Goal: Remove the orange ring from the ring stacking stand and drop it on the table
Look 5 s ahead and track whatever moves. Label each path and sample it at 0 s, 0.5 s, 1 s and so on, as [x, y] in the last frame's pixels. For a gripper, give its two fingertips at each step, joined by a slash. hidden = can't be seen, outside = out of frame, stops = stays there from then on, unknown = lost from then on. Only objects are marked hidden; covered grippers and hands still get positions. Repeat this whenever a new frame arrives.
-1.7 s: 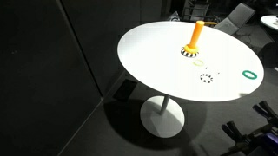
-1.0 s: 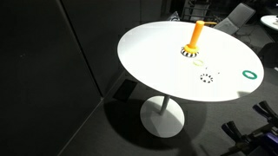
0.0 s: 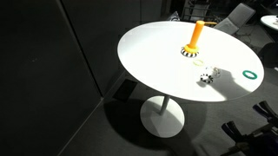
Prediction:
gripper: outside/[263, 7] [262, 10]/[240, 11] [254, 13]/[233, 14] [253, 16]/[232, 18] [240, 28]/[220, 29] [226, 35]/[208, 36] [216, 38]/[199, 38] [210, 43]/[194, 44] [205, 46]/[190, 47] [202, 48]/[187, 48] [200, 49]/[185, 50]

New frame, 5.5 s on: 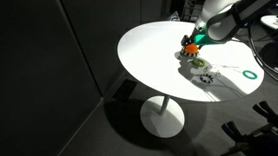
orange ring: [191, 49] [191, 48] [190, 48] [192, 38] [194, 31] [198, 29] [200, 28] [203, 28] [207, 26] [207, 19] [205, 20]
orange stacking stand with striped base: [193, 41] [192, 40] [191, 39] [191, 34] [194, 26] [197, 27] [201, 28] [203, 28] [207, 28] [206, 22] [204, 25]
gripper: [199, 49]/[184, 49] [197, 48]/[185, 48] [196, 46]/[186, 47] [196, 38]/[187, 38] [199, 31]/[189, 31] [203, 30]/[192, 30] [207, 28]/[196, 28] [208, 26]/[197, 26] [217, 28]/[205, 28] [211, 16]/[200, 15] [212, 22]/[201, 21]

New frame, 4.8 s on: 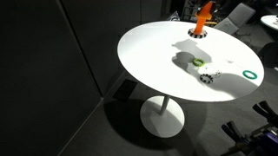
orange ring: [203, 16] [208, 24] [202, 15] [211, 24] [216, 26] [216, 25] [216, 24] [215, 22] [214, 16] [206, 18] [186, 47]
orange stacking stand with striped base: [202, 21] [207, 30] [200, 22] [210, 30] [215, 31] [213, 34] [211, 38] [209, 42] [209, 43] [209, 44] [214, 45]
light green ridged ring: [199, 63] [199, 63] [199, 63] [199, 63] [199, 63] [196, 66] [194, 69] [191, 72] stops
gripper: [210, 16]/[199, 15] [214, 25]/[203, 24] [208, 15]/[197, 13] [218, 24]/[206, 24] [223, 25]/[211, 26] [223, 25]/[211, 25] [222, 24]/[211, 24] [222, 21]/[212, 22] [220, 15]/[211, 15] [213, 18]/[201, 17] [219, 19]/[200, 19]

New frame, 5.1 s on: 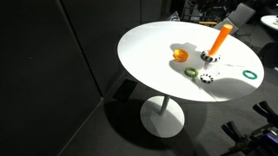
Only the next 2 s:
gripper: [221, 21]/[202, 21] [231, 20]/[211, 23] [244, 12]/[225, 16] [258, 0]/[239, 3] outside

